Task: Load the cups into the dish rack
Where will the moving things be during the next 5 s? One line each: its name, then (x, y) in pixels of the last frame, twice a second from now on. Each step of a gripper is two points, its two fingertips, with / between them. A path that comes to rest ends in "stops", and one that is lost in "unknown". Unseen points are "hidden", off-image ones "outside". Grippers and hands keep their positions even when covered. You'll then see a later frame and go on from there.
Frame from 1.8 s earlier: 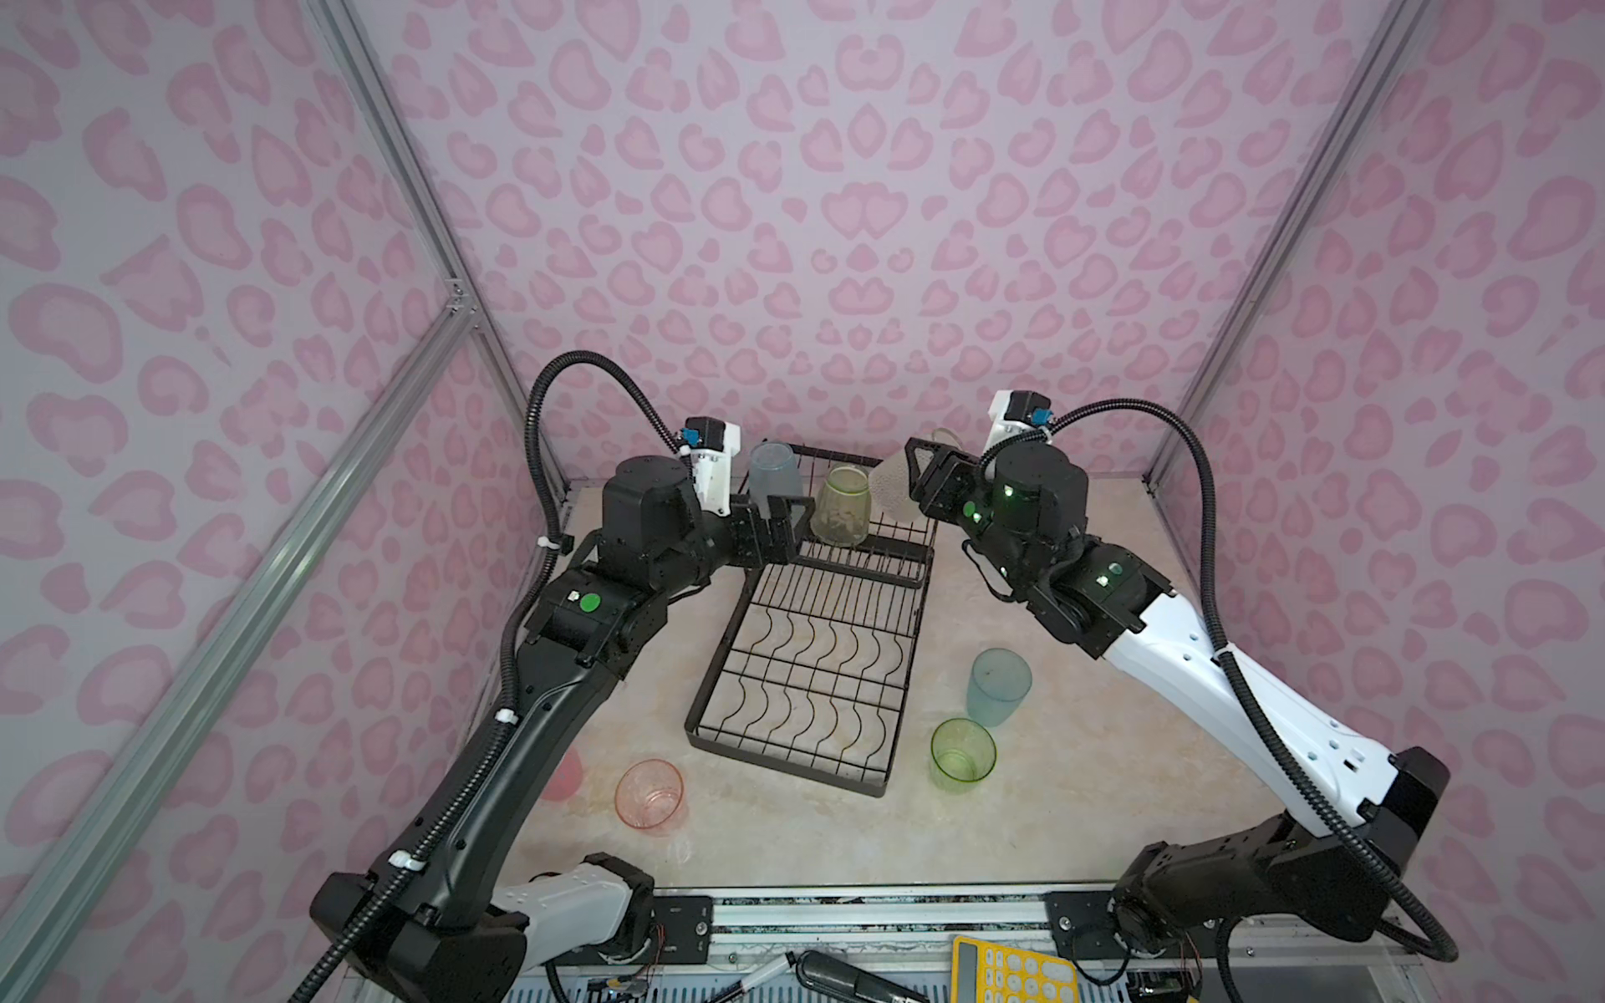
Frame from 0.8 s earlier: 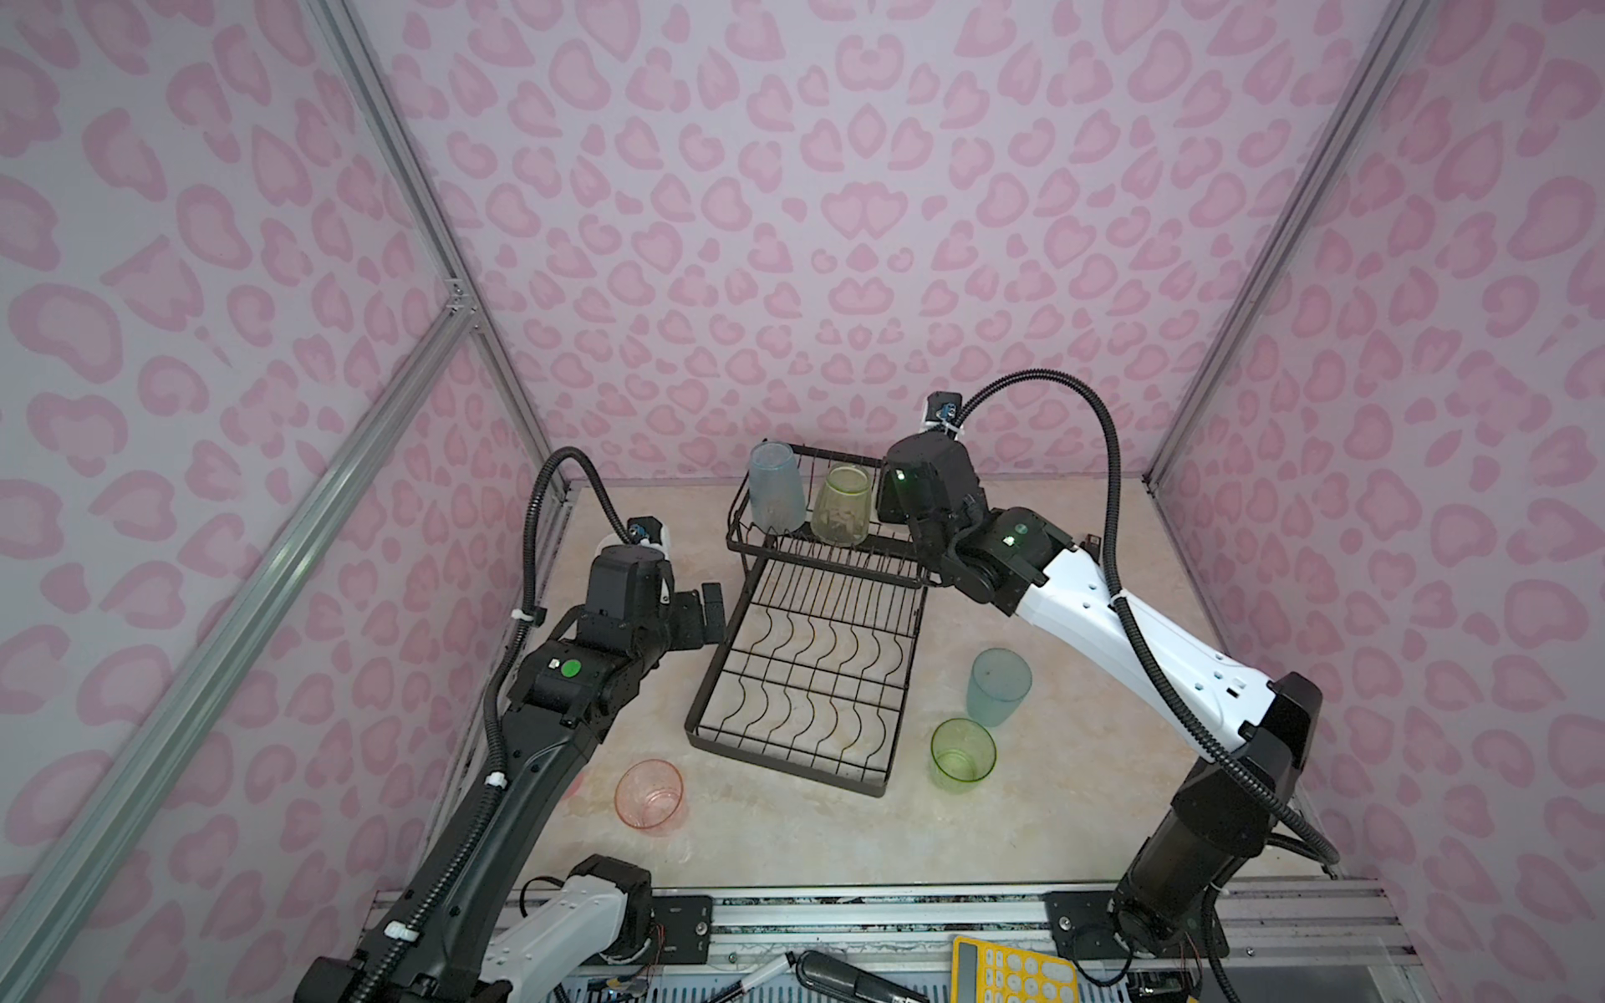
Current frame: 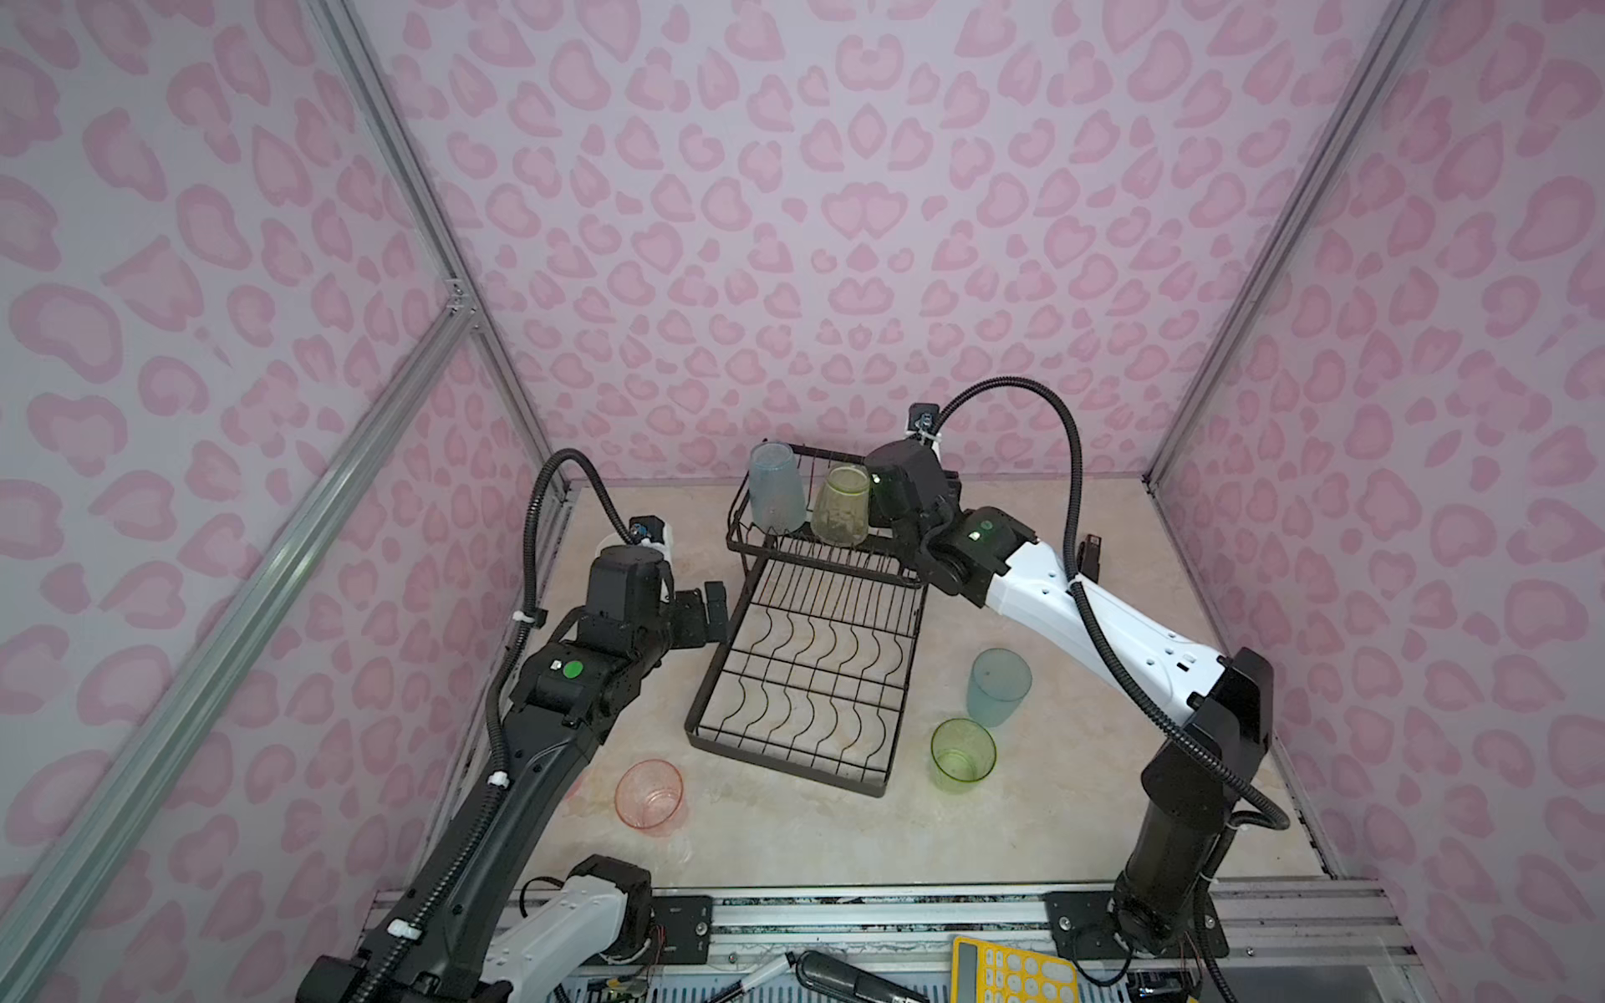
robot's left gripper: (651, 597)/(723, 592) (653, 595)/(724, 590) (657, 596)/(728, 592) (658, 597)/(728, 593) (653, 589)/(724, 584) (621, 578)/(695, 564) (565, 609)/(619, 568) (586, 606)/(618, 563) (601, 595)/(622, 561) (614, 579)/(615, 576) (610, 589)/(613, 585)
robot's right gripper: (886, 471)/(928, 474) (884, 479)/(925, 481) (877, 482)/(930, 485) (885, 467)/(951, 471) (909, 490)/(973, 488) (924, 535)/(985, 525) (947, 559)/(1005, 554) (949, 568)/(1006, 564) stops

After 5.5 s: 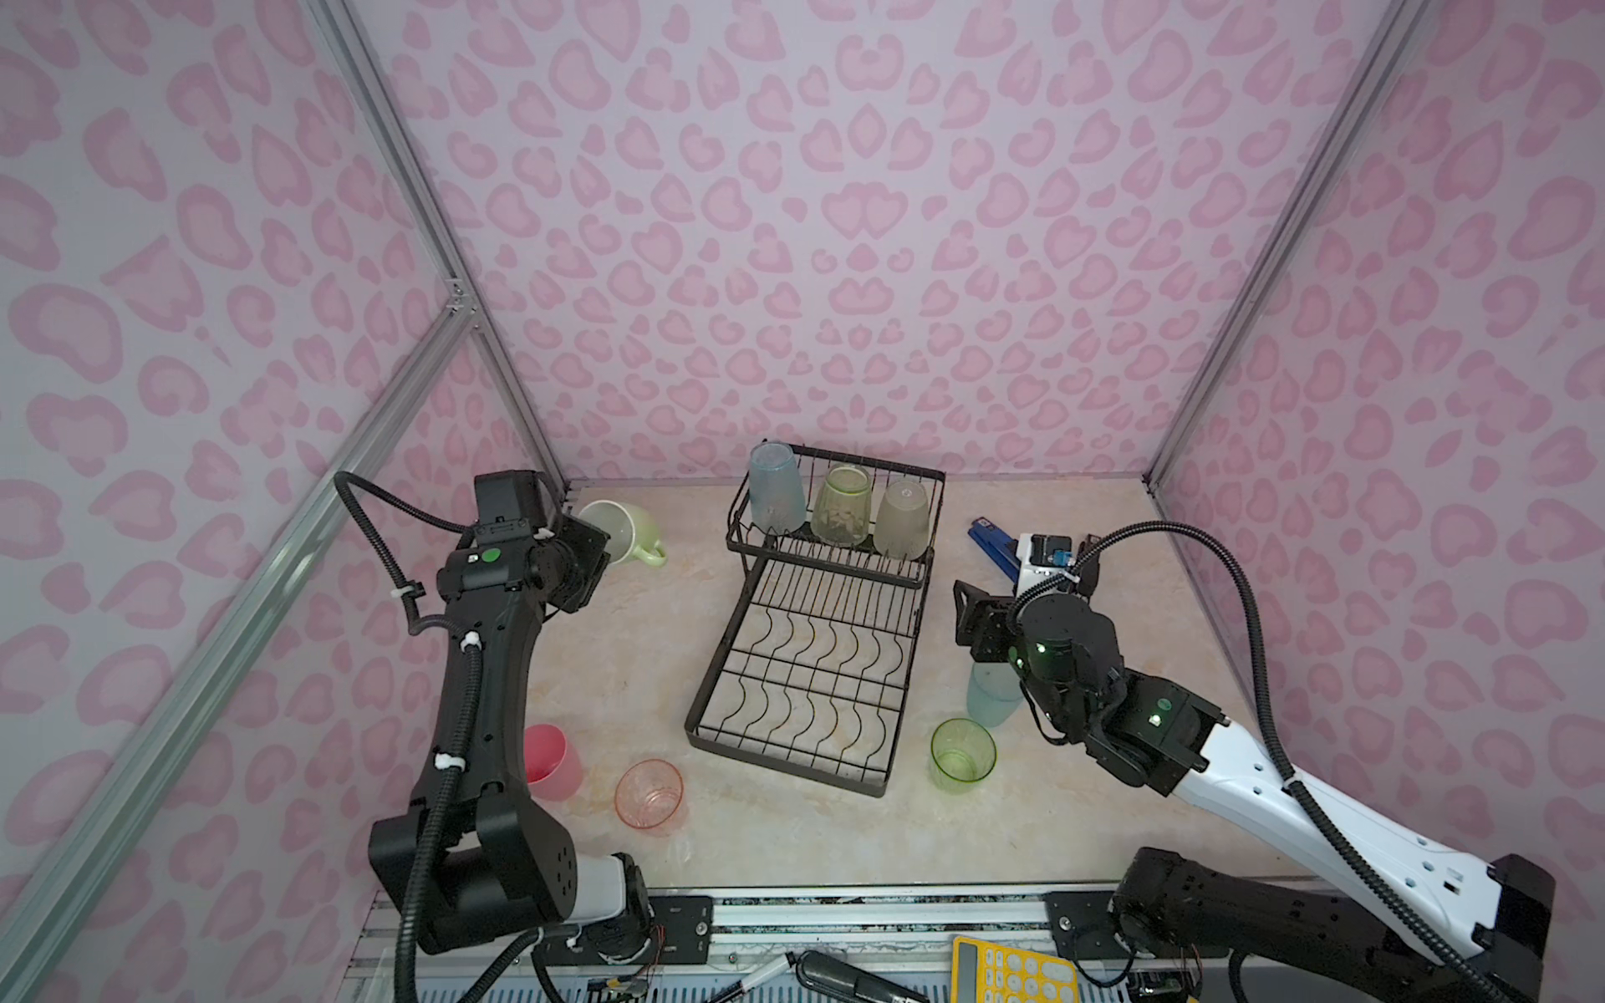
light green mug: (619, 532) (650, 485) (692, 449) (733, 439) (741, 440) (750, 441) (780, 434) (810, 426) (828, 478) (794, 581) (781, 641)
robot's left gripper: (603, 559)/(606, 553) (634, 511)/(635, 506) (683, 470)/(683, 466) (726, 461)/(725, 457) (743, 469)/(742, 465) (743, 471)/(743, 468) (749, 477)/(748, 466) (746, 497)/(750, 467) (680, 531)/(716, 494) (633, 583)/(679, 542) (632, 597)/(679, 557)
robot's right gripper: (956, 585)/(1010, 587) (936, 565)/(980, 571) (841, 503)/(871, 518) (774, 480)/(795, 497) (758, 470)/(771, 485) (760, 477)/(763, 482) (775, 482)/(777, 485) (813, 464)/(816, 467) (836, 513)/(840, 514) (807, 625)/(813, 622) (799, 674)/(806, 671)

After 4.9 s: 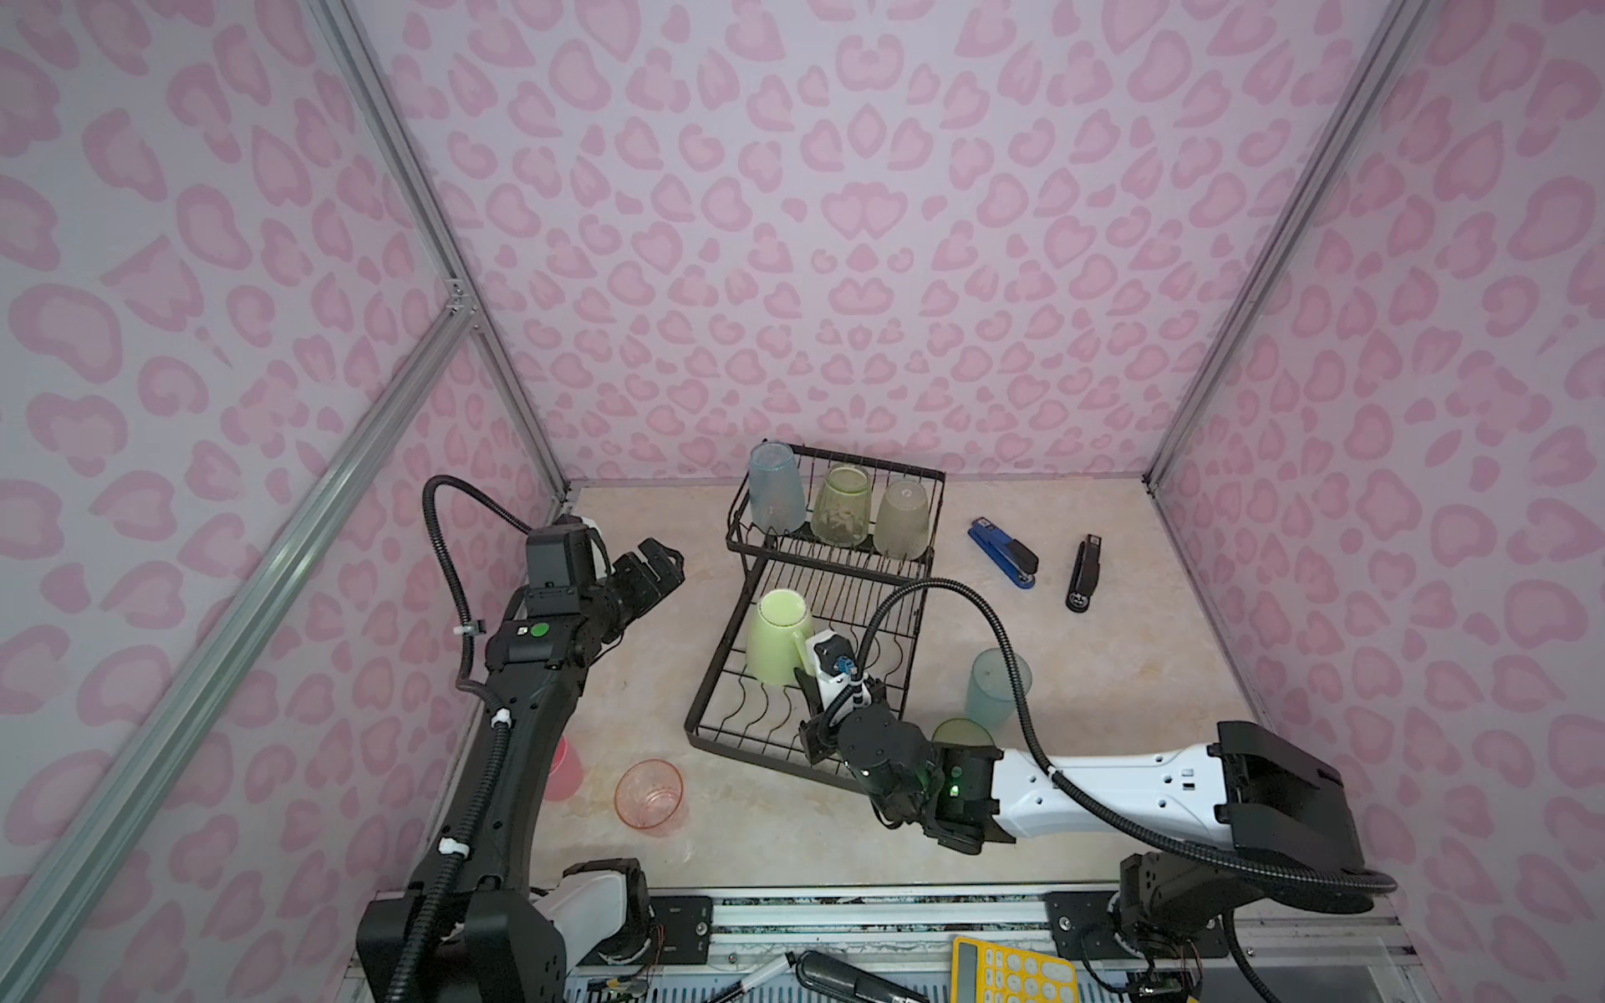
light green mug: (780, 637) (793, 647) (824, 636) (849, 618) (856, 605) (863, 595) (872, 589) stops
robot's right gripper: (798, 670)/(805, 667) (803, 680)/(809, 677) (835, 669)/(841, 667) (853, 643)/(859, 642) (849, 629)/(854, 629) (868, 620)/(874, 621) (878, 605)/(884, 606) (869, 601)/(885, 604) (845, 614)/(891, 616) (814, 644)/(867, 634) (808, 693)/(857, 665)

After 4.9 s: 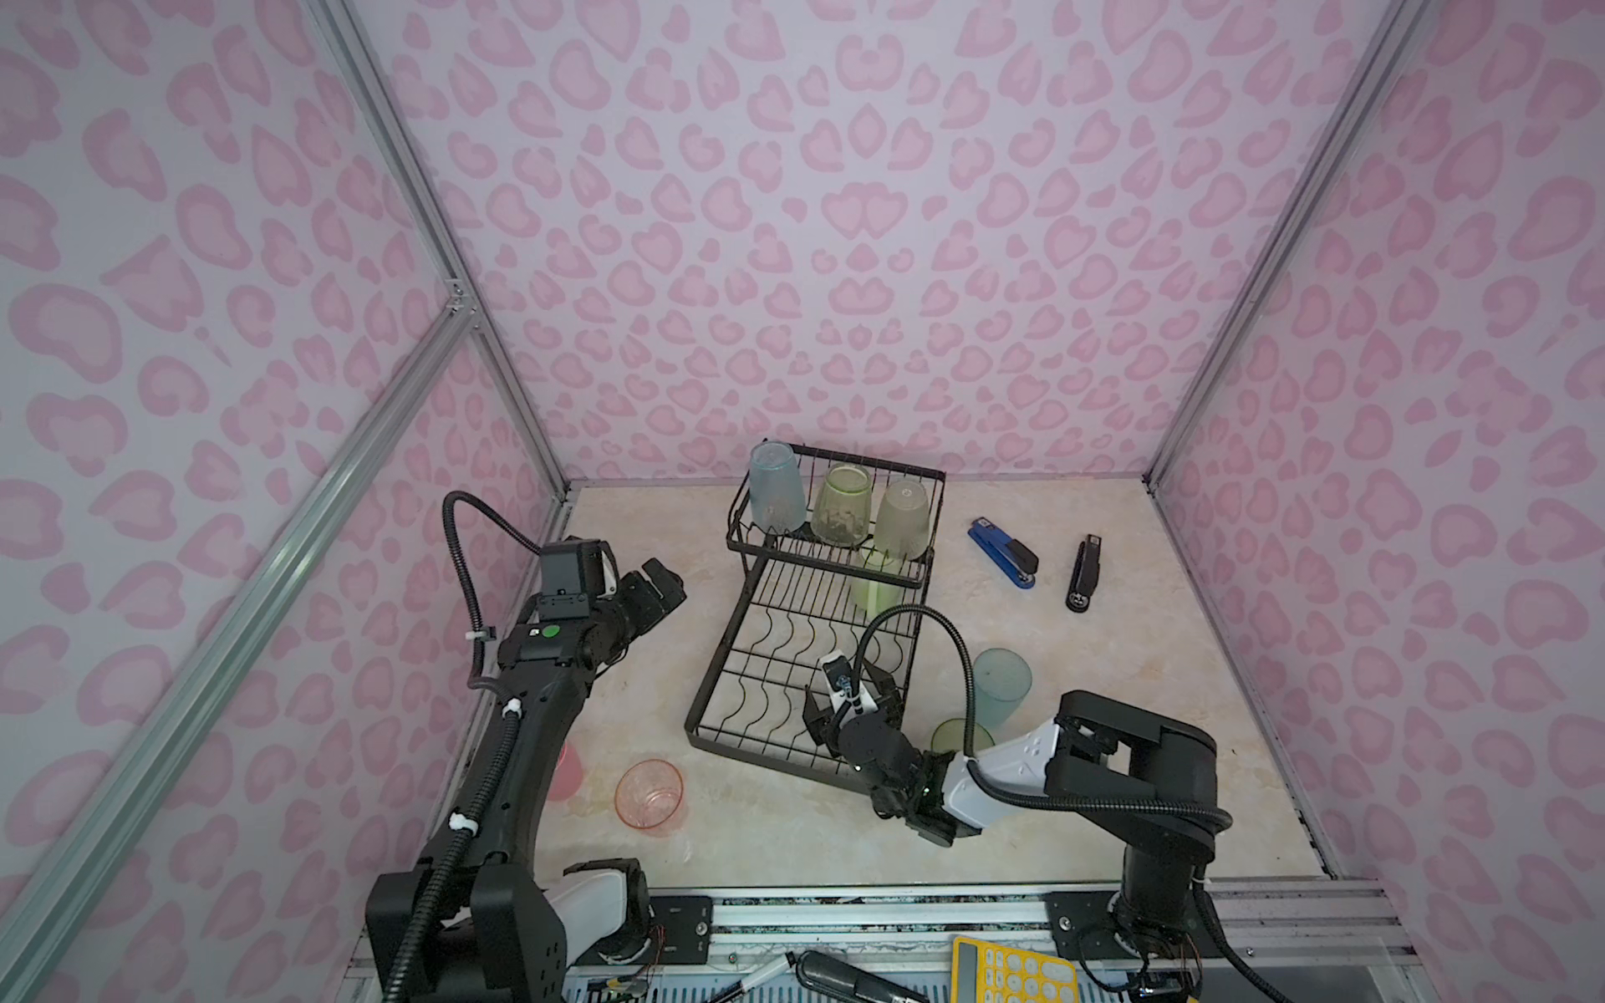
opaque pink cup: (552, 762) (552, 762) (552, 762) (552, 762) (552, 762) (556, 759) (572, 729) (593, 681) (629, 652) (683, 651) (725, 638)
robot's left gripper: (631, 622)/(679, 580) (596, 657)/(648, 613) (556, 714)/(613, 670) (543, 741)/(594, 697) (549, 753)/(589, 714) (563, 738)/(579, 724) (573, 721)/(577, 717) (611, 665)/(614, 662) (653, 636)/(656, 634) (695, 642)/(699, 640) (731, 634)/(733, 634)
robot's right gripper: (810, 686)/(861, 661) (795, 716)/(833, 681) (804, 711)/(839, 678) (810, 704)/(843, 675) (802, 710)/(834, 680) (803, 709)/(835, 680) (805, 708)/(837, 679) (806, 707)/(839, 678) (808, 706)/(841, 677) (771, 727)/(805, 693) (766, 707)/(808, 671)

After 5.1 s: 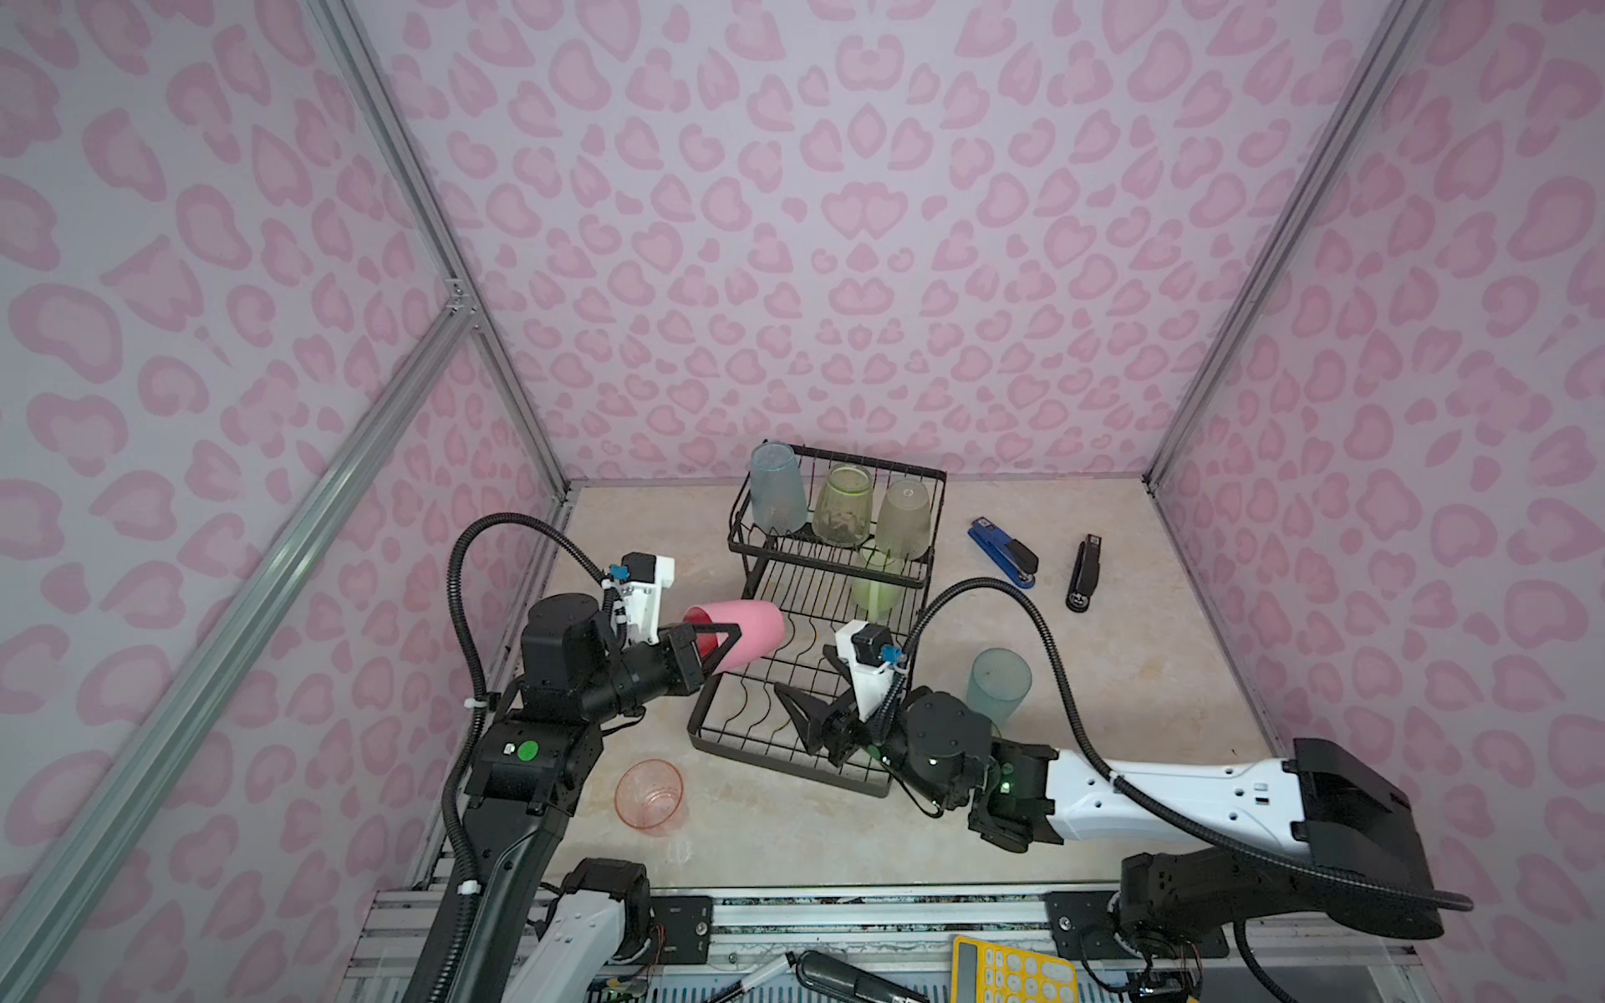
opaque pink cup: (732, 634) (767, 567) (791, 516) (807, 504) (810, 509) (809, 514) (817, 517) (832, 537) (828, 602) (813, 663) (802, 664)
robot's left gripper: (736, 630)/(738, 629) (757, 566)/(758, 566) (777, 516)/(777, 515) (791, 507)/(791, 506) (798, 510)/(798, 510) (803, 514)/(804, 514) (800, 519)/(808, 521) (751, 507)/(792, 501) (661, 560)/(720, 534) (660, 611)/(719, 585) (665, 614)/(724, 590)
robot's right gripper: (777, 687)/(821, 653) (843, 566)/(887, 555) (861, 488)/(886, 508) (862, 467)/(875, 508) (841, 457)/(855, 505) (824, 466)/(837, 509) (829, 470)/(840, 507) (847, 486)/(867, 515) (811, 578)/(856, 576) (779, 658)/(823, 638) (774, 646)/(814, 630)

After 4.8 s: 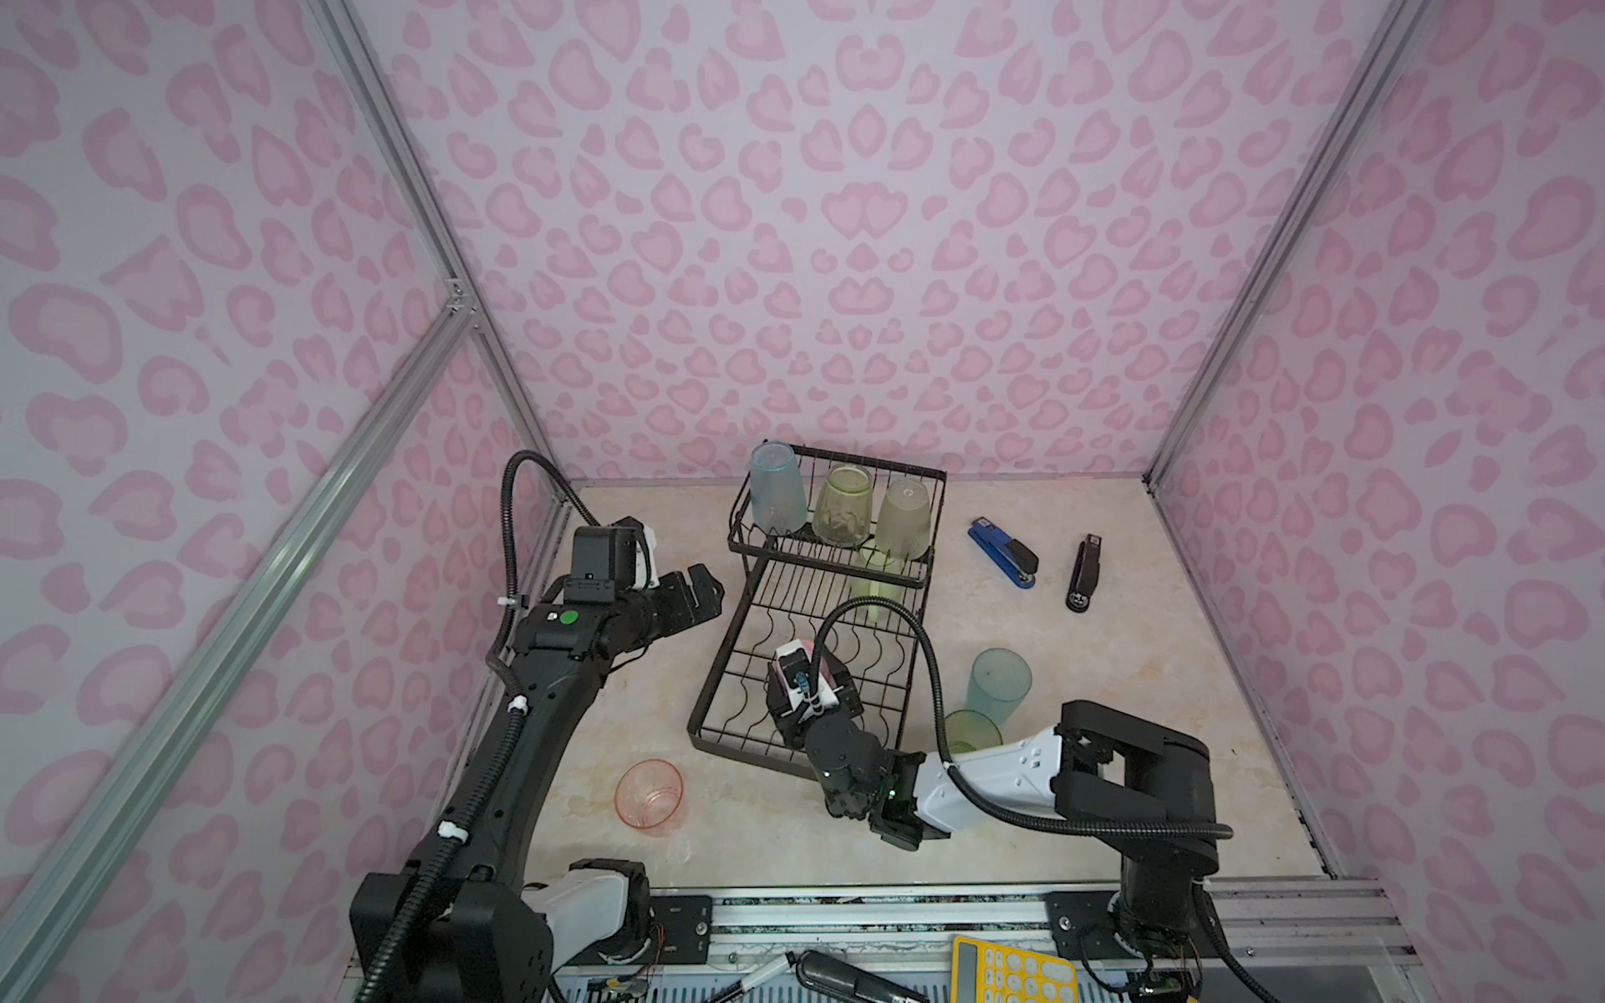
opaque pink cup: (805, 677) (798, 644) (793, 613) (789, 599) (785, 589) (783, 589) (786, 585) (794, 580) (803, 574) (805, 569) (790, 574)
robot's right gripper: (775, 662)/(816, 643) (772, 628)/(811, 614) (769, 600)/(807, 590) (763, 581)/(800, 572) (761, 582)/(799, 574) (755, 589)/(808, 578) (758, 593)/(818, 581) (765, 605)/(812, 596) (775, 595)/(803, 590) (777, 606)/(811, 599) (794, 633)/(835, 621)

